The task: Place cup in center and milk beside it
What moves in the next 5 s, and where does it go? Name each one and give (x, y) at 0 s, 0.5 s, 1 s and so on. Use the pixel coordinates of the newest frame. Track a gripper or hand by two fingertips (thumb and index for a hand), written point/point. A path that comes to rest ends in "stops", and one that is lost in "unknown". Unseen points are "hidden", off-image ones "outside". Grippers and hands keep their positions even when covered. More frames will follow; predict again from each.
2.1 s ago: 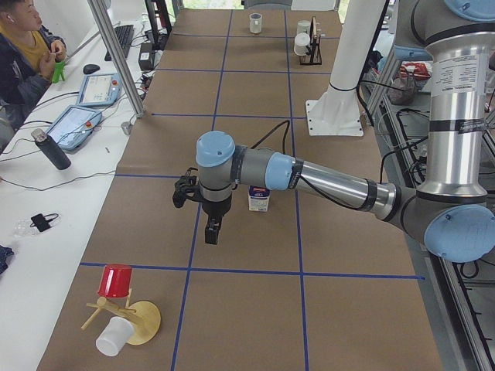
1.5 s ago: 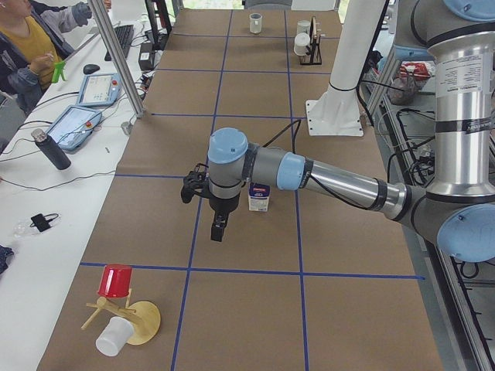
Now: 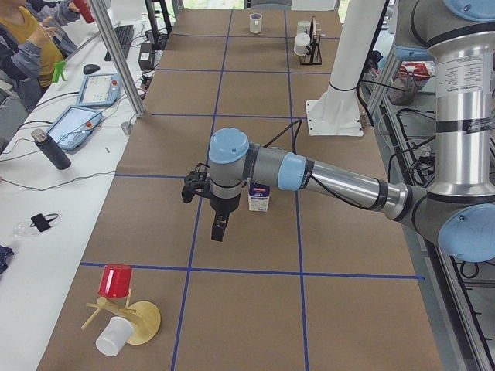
white cup: (255, 23) (255, 23) (255, 23) (255, 23) (255, 23) (255, 23) (254, 24) (242, 31) (229, 39) (222, 57) (219, 82)
hand on the left: (51, 29)/(53, 20) (47, 29)/(50, 25) (46, 28)/(50, 27) (51, 26)/(56, 26) (45, 29)/(53, 29) (38, 33)/(49, 33) (32, 37)/(44, 36) (26, 39)/(37, 37) (20, 41)/(30, 37) (17, 42)/(26, 38) (16, 42)/(24, 37)
hand on the right: (73, 7)/(79, 5) (61, 28)/(63, 31) (54, 42)/(54, 49) (58, 41)/(59, 48) (56, 34)/(57, 37) (54, 25)/(54, 24) (53, 18)/(51, 13) outside outside outside outside
robot's right gripper: (251, 6)/outside (254, 6)/outside (251, 3)/outside (252, 5)/outside (258, 10)/(257, 3) (261, 13)/(259, 7) (260, 16)/(258, 9) (256, 15)/(256, 14) (236, 20)/(236, 20) (214, 55)/(213, 55) (211, 89)/(210, 89)

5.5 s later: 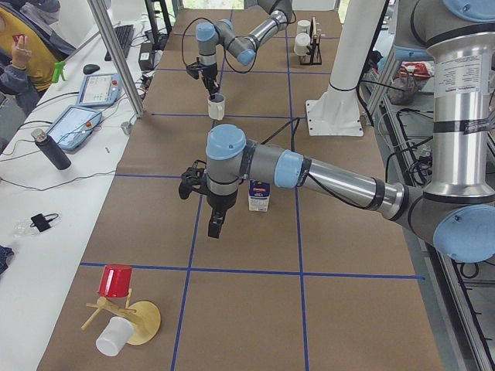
hand on the left: (15, 42)/(22, 36) (15, 40)/(22, 34) (15, 40)/(22, 33) (16, 39)/(23, 33) (17, 39)/(24, 33) (17, 40)/(25, 33) (19, 40)/(28, 33) (20, 40)/(29, 33) stops
robot's left gripper: (215, 236)/(223, 211) (215, 237)/(223, 212) (215, 235)/(223, 210) (217, 203)/(219, 178) (237, 173)/(235, 153) (252, 177)/(250, 157) (256, 180)/(255, 160) (260, 184)/(260, 165) (260, 186)/(259, 168) (257, 189)/(257, 171) (257, 189)/(257, 174)
robot's right gripper: (213, 99)/(213, 99) (215, 99)/(214, 98) (216, 98)/(211, 94) (211, 70)/(204, 63) (218, 49)/(213, 42) (220, 50)/(215, 42) stops

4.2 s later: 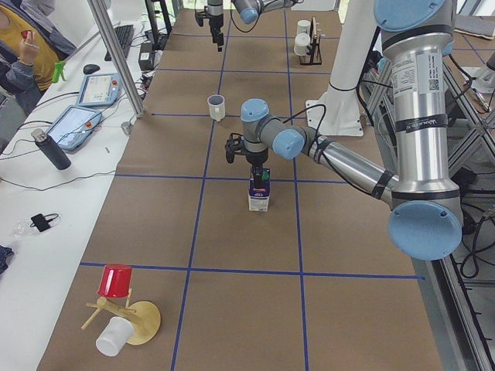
blue and white milk carton: (259, 190) (259, 189) (259, 189) (244, 165) (224, 136) (205, 114) (198, 108) (199, 111) stops
hand on the left: (22, 39)/(30, 32) (21, 37)/(31, 32) (21, 36)/(32, 32) (38, 38)/(46, 37) (53, 38)/(58, 41) (53, 32)/(60, 36) (54, 28)/(62, 33) (56, 26)/(65, 30) (56, 23)/(65, 28) (56, 21)/(64, 25) (56, 19)/(64, 23)
hand on the right: outside outside (51, 26)/(48, 22) (57, 33)/(57, 36) (61, 37)/(64, 46) (59, 34)/(62, 41) (59, 31)/(62, 38) (60, 29)/(63, 36) (59, 25)/(63, 31) (59, 22)/(64, 25) (59, 18)/(65, 19)
robot's left gripper: (258, 188)/(258, 169) (257, 190)/(257, 172) (257, 188)/(257, 176) (247, 167)/(247, 158) (219, 128)/(219, 120) (194, 104)/(194, 96) (199, 101)/(200, 94) (196, 105)/(197, 98) (194, 107)/(195, 95) (194, 108)/(195, 93) (209, 131)/(211, 112)
robot's right gripper: (221, 51)/(217, 43) (222, 51)/(217, 43) (222, 51)/(217, 42) (224, 37)/(222, 28) (239, 20)/(238, 12) (245, 16)/(243, 7) stops

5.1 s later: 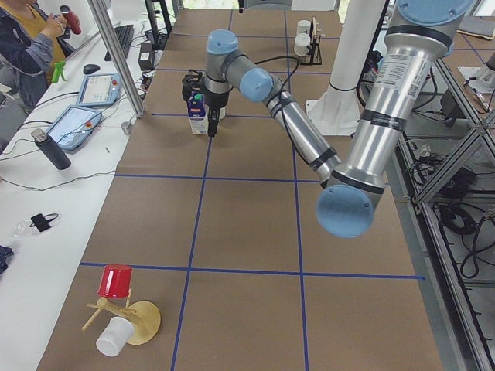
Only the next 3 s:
hand on the left: (56, 19)/(64, 22) (58, 32)/(65, 36) (60, 45)/(66, 50) (60, 47)/(65, 53) (56, 49)/(61, 54) (49, 52)/(54, 57) (43, 55)/(48, 60)
hand on the right: (59, 18)/(65, 18) (100, 17)/(107, 17) (141, 16)/(148, 16) (149, 15)/(158, 14) (142, 17)/(151, 16) (131, 21)/(140, 20) (121, 25)/(131, 23)
robot's left gripper: (211, 137)/(214, 118) (223, 196)/(231, 174) (223, 224)/(231, 201) (221, 222)/(228, 198) (222, 209)/(229, 185) stops
robot's right gripper: (243, 12)/(242, 3) (244, 4)/outside (248, 1)/outside stops

